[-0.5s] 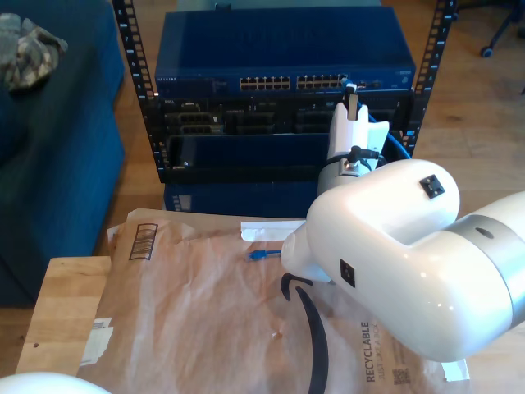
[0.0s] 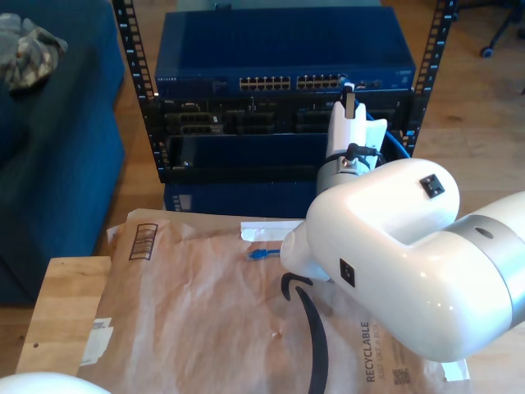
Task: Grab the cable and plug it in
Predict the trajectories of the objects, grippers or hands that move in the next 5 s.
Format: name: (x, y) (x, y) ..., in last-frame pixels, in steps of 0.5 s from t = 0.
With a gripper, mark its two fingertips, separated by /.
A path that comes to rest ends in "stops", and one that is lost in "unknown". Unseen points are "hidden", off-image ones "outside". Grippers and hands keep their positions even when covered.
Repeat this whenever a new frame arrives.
robot's right gripper: (349, 91)/(349, 95) (350, 90)/(349, 95) (351, 88)/(350, 92) (350, 90)/(349, 94) (352, 85)/(352, 89) (350, 86)/(349, 90) (340, 87)/(339, 91) (344, 88)/(344, 93) (342, 80)/(341, 86) (351, 88)/(348, 115) (419, 93)/(423, 133)

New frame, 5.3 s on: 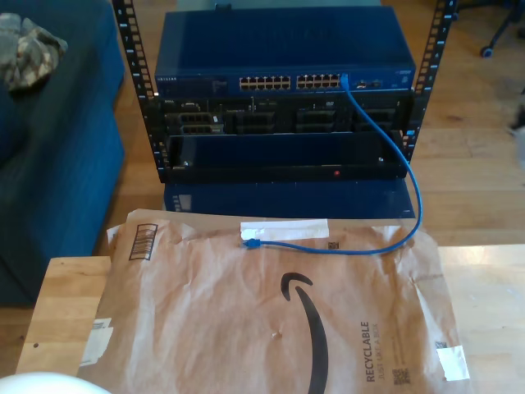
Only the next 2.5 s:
robot's right gripper: (519, 133)/outside outside outside outside outside outside

